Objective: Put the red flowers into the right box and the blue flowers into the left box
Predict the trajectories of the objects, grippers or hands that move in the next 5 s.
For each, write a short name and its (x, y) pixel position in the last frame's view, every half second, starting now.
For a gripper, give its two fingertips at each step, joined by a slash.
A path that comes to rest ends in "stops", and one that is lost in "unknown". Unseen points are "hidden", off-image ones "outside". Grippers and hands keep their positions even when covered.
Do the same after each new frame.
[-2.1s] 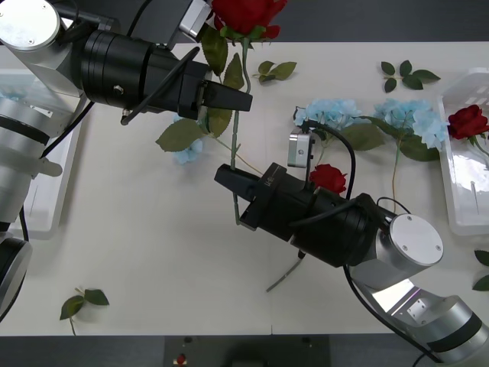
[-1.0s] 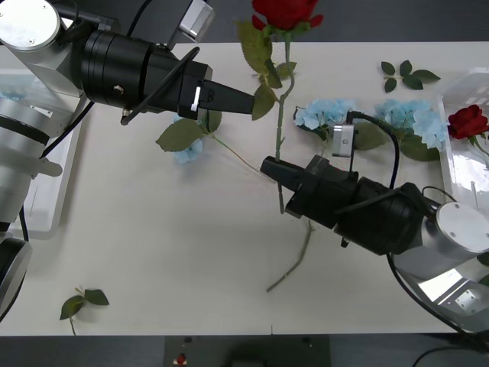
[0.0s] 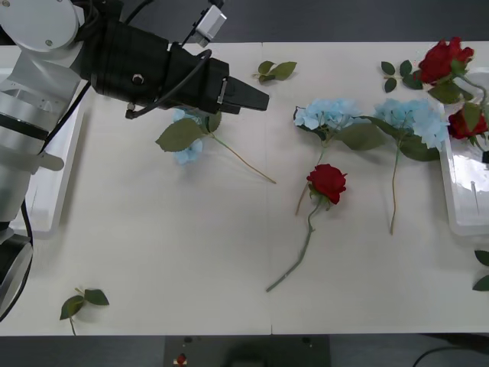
left gripper: (267, 103)/(258, 102) (256, 122)/(242, 128) (245, 141)/(226, 154) (231, 142)/(209, 158) (216, 138)/(196, 154) (218, 138)/(199, 154) (225, 136)/(209, 152) (224, 137)/(209, 153) (222, 140)/(209, 154) (219, 149)/(210, 158) (215, 158)/(210, 163)
right gripper: (484, 158)/(485, 155) outside outside outside outside (434, 162)/(448, 161) (393, 157)/(411, 157) (380, 156)/(401, 157) (381, 156)/(399, 157) (384, 156)/(397, 156) (387, 155)/(394, 155)

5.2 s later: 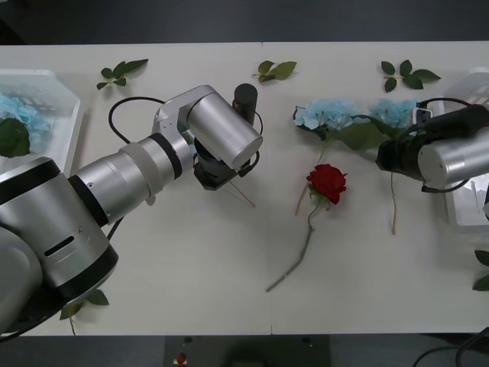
blue hydrangea: (202, 150) (192, 114) (182, 79) (132, 63) (23, 76) (5, 84) (8, 113) (7, 136) (6, 144) stops
blue hydrangea: (400, 147) (393, 112) (387, 78) (372, 59) (342, 63) (279, 65) (246, 64) (227, 69) (217, 77) stops
left gripper: (213, 161)/(210, 164) (192, 135)/(189, 138) (171, 109)/(167, 111) (115, 101)/(111, 103) (6, 121)/(2, 122) outside outside (9, 147)/(9, 159) (41, 151)/(43, 159) (85, 154)/(90, 160) (108, 148)/(110, 163)
right gripper: (388, 155)/(393, 155) (381, 126)/(385, 125) (374, 96)/(377, 94) (356, 82)/(359, 78) (322, 89)/(325, 85) (266, 92)/(268, 87) (234, 88)/(236, 84) (217, 98)/(219, 93) (210, 109)/(211, 105) stops

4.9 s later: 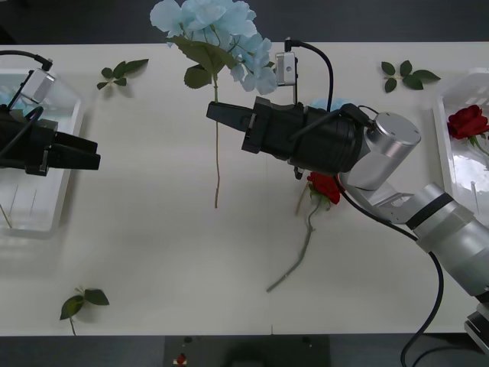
blue hydrangea: (215, 80) (213, 78) (213, 77) (213, 76) (212, 76) (216, 77) (189, 70) (140, 57) (19, 54) (2, 65) hidden
left gripper: (96, 148)/(99, 163) (154, 148)/(152, 163) (191, 155)/(193, 173) (210, 160)/(213, 177) (219, 166)/(220, 174) (221, 168)/(221, 173) (188, 156)/(188, 161) (134, 137)/(134, 141) (21, 119)/(21, 124) outside outside
right gripper: (208, 112)/(209, 108) (207, 110)/(208, 106) (206, 109)/(207, 104) (205, 107)/(207, 103) (205, 106)/(206, 102) (203, 107)/(212, 101) (210, 108)/(224, 99) (223, 108)/(236, 97) (280, 125)/(295, 122) (336, 139)/(371, 152) (333, 160)/(367, 166)

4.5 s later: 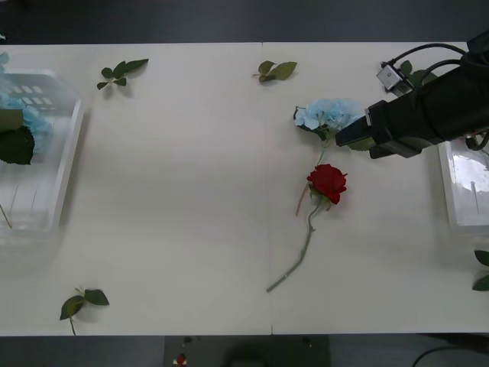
blue hydrangea: (2, 65) hidden (2, 92) (2, 101) hidden hidden hidden hidden hidden hidden hidden
left gripper: outside outside outside outside outside outside (34, 139)/(37, 176) (55, 140)/(54, 179) (93, 135)/(90, 176) (113, 129)/(111, 169) (115, 127)/(113, 167)
right gripper: (336, 139)/(371, 152) (333, 160)/(367, 166) (329, 186)/(359, 188) (296, 202)/(327, 205) (300, 200)/(329, 204) (298, 208)/(326, 212) (297, 212)/(324, 217) (304, 217)/(322, 221) (311, 214)/(321, 217) (310, 211)/(321, 215) (315, 208)/(331, 212)

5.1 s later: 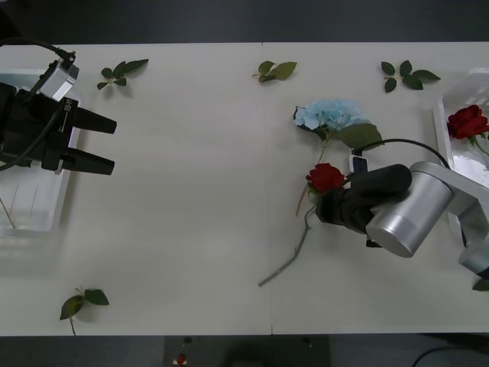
red rose with bare stem: (309, 215) (309, 215) (309, 215) (309, 215) (309, 215) (309, 215) (309, 215) (312, 217) (315, 215) (322, 210) (322, 210)
right gripper: (317, 207)/(335, 211) (319, 212)/(343, 216) (306, 212)/(332, 216) (288, 211)/(316, 215) (286, 209)/(313, 213) (288, 206)/(314, 212) (299, 208)/(313, 211) (307, 208)/(313, 209) (315, 203)/(320, 204) (354, 181)/(359, 182) (367, 175)/(378, 177)

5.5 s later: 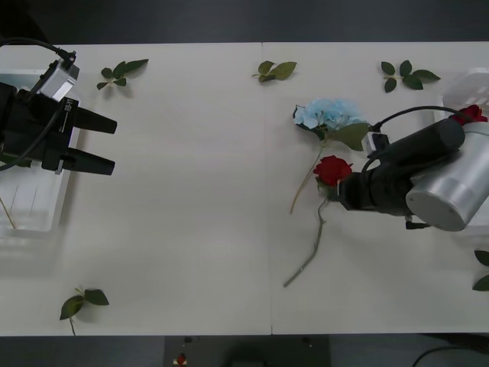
red rose with bare stem: (322, 210) (322, 210) (322, 210) (322, 210) (322, 210) (323, 211) (323, 211) (323, 212) (405, 149) hidden hidden
right gripper: (329, 194)/(355, 197) (320, 196)/(346, 201) (311, 197)/(337, 204) (303, 197)/(329, 206) (306, 199)/(327, 206) (310, 198)/(326, 203) (314, 197)/(325, 201) (318, 196)/(323, 198) (396, 135)/(401, 136) outside outside

